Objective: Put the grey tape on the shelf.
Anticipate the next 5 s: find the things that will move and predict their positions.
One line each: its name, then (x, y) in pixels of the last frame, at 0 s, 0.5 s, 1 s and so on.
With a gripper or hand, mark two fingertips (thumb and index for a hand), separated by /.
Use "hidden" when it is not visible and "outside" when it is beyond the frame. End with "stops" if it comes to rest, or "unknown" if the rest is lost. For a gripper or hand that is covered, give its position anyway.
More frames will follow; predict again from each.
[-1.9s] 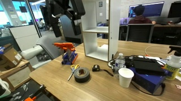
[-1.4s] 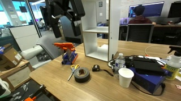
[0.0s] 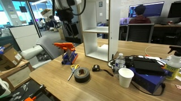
grey tape roll: (82, 75) (82, 75) (82, 75) (82, 75) (82, 75) (82, 75) (82, 75) (82, 75) (84, 75) (85, 68) (84, 54)
gripper: (77, 40)/(71, 36) (79, 52)/(74, 47) (80, 58)/(76, 53) (82, 61)/(78, 56) (82, 70)/(78, 64) (84, 75)/(79, 69) (88, 79)/(83, 73) (89, 82)/(85, 77) (88, 80)/(86, 79) (89, 75)/(87, 73) (88, 60)/(87, 58)

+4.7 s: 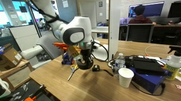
grey tape roll: (85, 63) (83, 44) (80, 19) (82, 6) (87, 8) (91, 11) (93, 14) (95, 16) (97, 18) (99, 26) (101, 28)
white VR controller: hidden hidden hidden (1, 35) (3, 39) (6, 43) (9, 45) (12, 47) (14, 48) (15, 48) (8, 43)
human hand: outside outside outside (4, 35)/(6, 38) (5, 39)/(9, 40) (7, 43)/(12, 43) (10, 46)/(15, 45) (13, 48)/(18, 47) (15, 49)/(20, 48) (16, 49)/(22, 48) (8, 44)/(15, 45)
gripper: (89, 68)/(87, 67) (87, 50)/(86, 48) (84, 23)/(83, 21) (87, 9)/(86, 8) (92, 11)/(91, 10) (95, 19)/(94, 17) (98, 21)/(98, 20) (99, 22)/(98, 21) (100, 24)/(99, 23) (101, 24)/(99, 21) (100, 24)/(97, 19)

